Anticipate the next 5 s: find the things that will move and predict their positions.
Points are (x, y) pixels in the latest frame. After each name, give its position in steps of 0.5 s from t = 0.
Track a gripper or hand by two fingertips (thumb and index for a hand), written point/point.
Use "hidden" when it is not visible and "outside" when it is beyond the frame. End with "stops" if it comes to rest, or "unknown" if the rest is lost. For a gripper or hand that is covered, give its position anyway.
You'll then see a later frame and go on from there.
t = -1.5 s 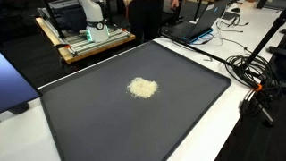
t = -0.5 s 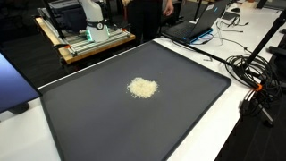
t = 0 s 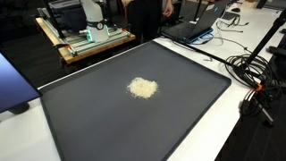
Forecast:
wooden stick: hidden hidden hidden (144, 0) (145, 0) (147, 0) (149, 1) (151, 2) (153, 7) (156, 20) (159, 44)
hand on the right: (163, 14)/(167, 16) (159, 10)/(163, 12) (155, 6)/(158, 8) (152, 3)/(155, 5) (154, 3)/(157, 6) (156, 3)/(159, 6) (161, 6)/(164, 9) (171, 10)/(172, 14) (163, 8)/(164, 12) (159, 8)/(160, 10) outside
gripper: outside outside outside outside outside outside outside outside outside (156, 9)/(158, 8) (159, 36)/(160, 36)

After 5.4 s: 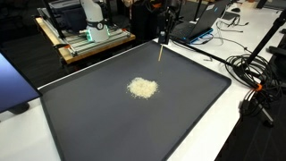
wooden stick: (161, 52) (164, 56) (165, 63) (165, 64) (164, 64) (162, 65) (159, 65) (156, 72) (153, 80) (150, 87) (144, 90)
hand on the left: (131, 4)/(128, 6) (131, 4)/(129, 6) (131, 4)/(129, 7) (131, 5)/(128, 7) (130, 5)/(127, 8) (127, 5)/(124, 8) (125, 3)/(123, 6) outside outside outside outside
hand on the right: outside outside (151, 4)/(154, 9) (148, 7)/(152, 14) (146, 10)/(149, 19) (140, 14)/(143, 24) outside outside outside (162, 6)/(164, 10) (161, 6)/(163, 10)
gripper: (163, 41)/(165, 42) (168, 48)/(169, 48) (169, 55)/(169, 55) (168, 55)/(169, 55) (167, 56)/(169, 56) (163, 57)/(165, 56) (159, 58)/(162, 57) (157, 63)/(159, 62) (149, 76)/(152, 74) (143, 83)/(146, 82) (136, 87)/(138, 85)

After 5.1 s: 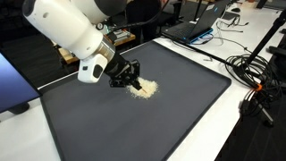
wooden stick: (143, 89) (136, 79) (126, 72) (127, 66) (128, 62) (133, 59) (138, 58) (144, 55) (150, 53) (156, 54) (160, 56)
gripper: (135, 86)/(137, 84) (128, 74)/(130, 73) (118, 67)/(120, 66) (118, 58)/(121, 57) (124, 54)/(126, 53) (130, 51)/(131, 50) (137, 49)/(139, 48) (141, 47)/(142, 47) (148, 44)/(149, 44) (157, 44)/(157, 43) (162, 48)/(162, 48)

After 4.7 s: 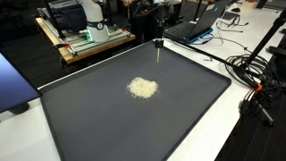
wooden stick: (158, 55) (162, 58) (166, 61) (162, 60) (162, 59) (162, 60) (161, 64) (151, 72) (148, 75) (148, 78) (148, 81)
gripper: (159, 46)/(160, 46) (166, 50)/(165, 50) (170, 53)/(169, 53) (167, 53)/(166, 52) (167, 51)/(166, 51) (167, 50)/(167, 50) (163, 56)/(164, 55) (150, 64)/(152, 63) (148, 67)/(149, 66) (148, 72)/(149, 71) (147, 75)/(148, 74)

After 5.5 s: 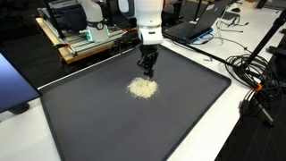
wooden stick: (148, 81) (148, 81) (149, 81) (150, 77) (153, 69) (156, 64) (160, 63) (165, 65) (167, 68) (166, 71) (165, 73)
hand on the right: (164, 5)/(165, 9) (164, 5)/(165, 9) (165, 4)/(165, 8) (165, 4)/(166, 7) outside outside outside outside (160, 4)/(165, 9) (157, 5)/(162, 11) (150, 7)/(155, 13)
gripper: (148, 75)/(149, 74) (148, 75)/(149, 74) (148, 75)/(150, 73) (149, 71)/(151, 69) (153, 60)/(154, 59) (157, 54)/(158, 53) (163, 54)/(162, 53) (170, 57)/(169, 57) (173, 61)/(172, 61) (172, 64)/(171, 63) (169, 67)/(169, 66)

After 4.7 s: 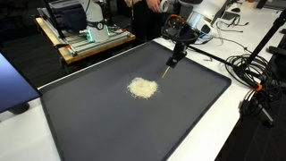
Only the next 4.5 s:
wooden stick: (166, 72) (165, 74) (162, 77) (158, 80) (154, 83) (152, 84) (152, 83) (151, 83) (147, 86) (149, 88)
hand on the right: (155, 6)/(160, 12) (146, 7)/(150, 14) (144, 7)/(147, 14) (151, 6)/(154, 12) (158, 6)/(160, 10) (161, 5)/(163, 8) (160, 4)/(161, 7) stops
gripper: (171, 65)/(171, 64) (167, 68)/(167, 67) (165, 73)/(166, 71) (160, 78)/(161, 76) (148, 79)/(150, 77) (146, 80)/(148, 78) (144, 78)/(146, 77) (143, 79)/(145, 77) (139, 83)/(141, 81) (140, 85)/(141, 84)

